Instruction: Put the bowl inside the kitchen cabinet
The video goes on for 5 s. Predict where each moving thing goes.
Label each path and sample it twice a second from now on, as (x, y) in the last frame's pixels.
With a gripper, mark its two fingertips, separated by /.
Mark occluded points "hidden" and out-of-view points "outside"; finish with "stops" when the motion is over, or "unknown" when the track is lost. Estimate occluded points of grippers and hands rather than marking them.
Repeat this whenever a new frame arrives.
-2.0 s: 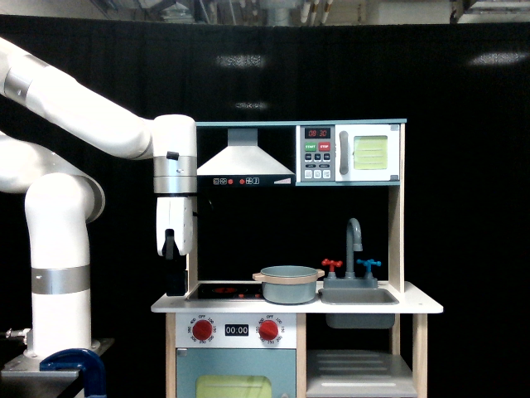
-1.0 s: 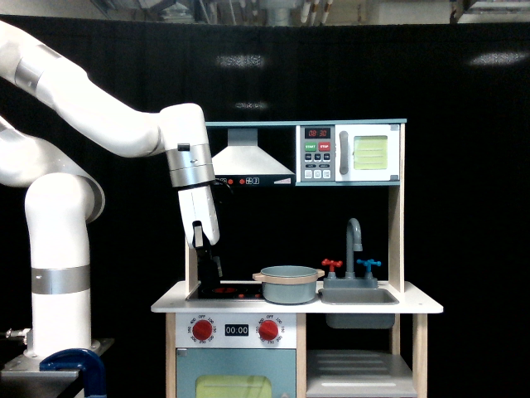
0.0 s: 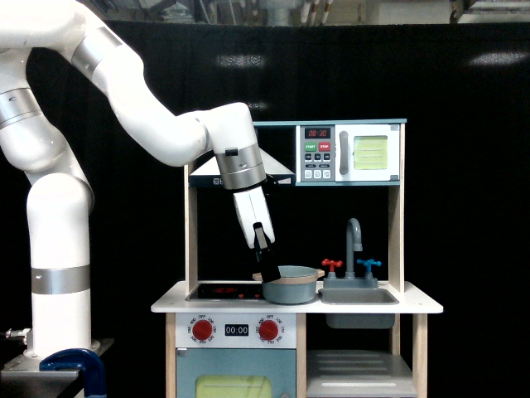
gripper: (260, 262)/(267, 278) (270, 252)/(276, 270) (275, 252)/(280, 273) (280, 252)/(287, 274) (282, 253)/(290, 277) (280, 255)/(291, 278) (281, 263)/(293, 286) (286, 270)/(297, 293) (291, 283)/(295, 289) (295, 286)/(295, 286) (295, 287)/(295, 287)

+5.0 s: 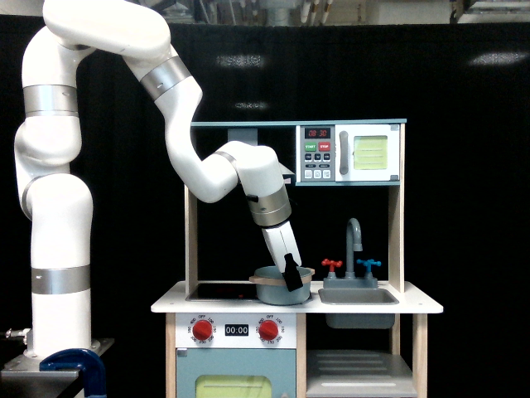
grey-blue toy pot: (282, 285) (282, 284) (284, 277) (287, 283) (292, 301) (320, 346) (341, 366) (356, 365) (355, 367) (354, 369) (353, 371)
gripper: (295, 287)/(295, 287) (295, 289)/(295, 289) (296, 284)/(296, 284) (300, 288)/(300, 288) (306, 306)/(306, 306) (333, 345)/(333, 345) (358, 371)/(358, 371) (372, 375)/(372, 375) (372, 373)/(372, 373) (364, 360)/(376, 381) (361, 353)/(378, 383)

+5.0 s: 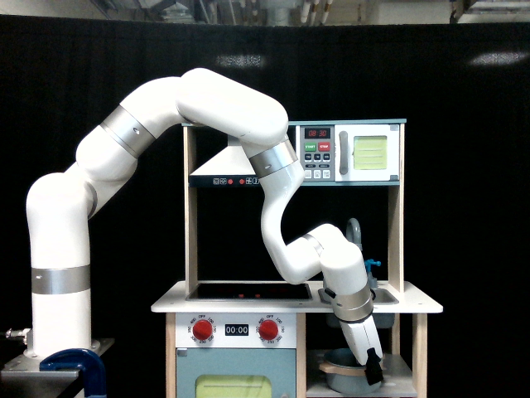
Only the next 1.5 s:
gripper: (361, 353)/(378, 383) (355, 344)/(372, 373) (346, 341)/(363, 372) (320, 325)/(336, 357)

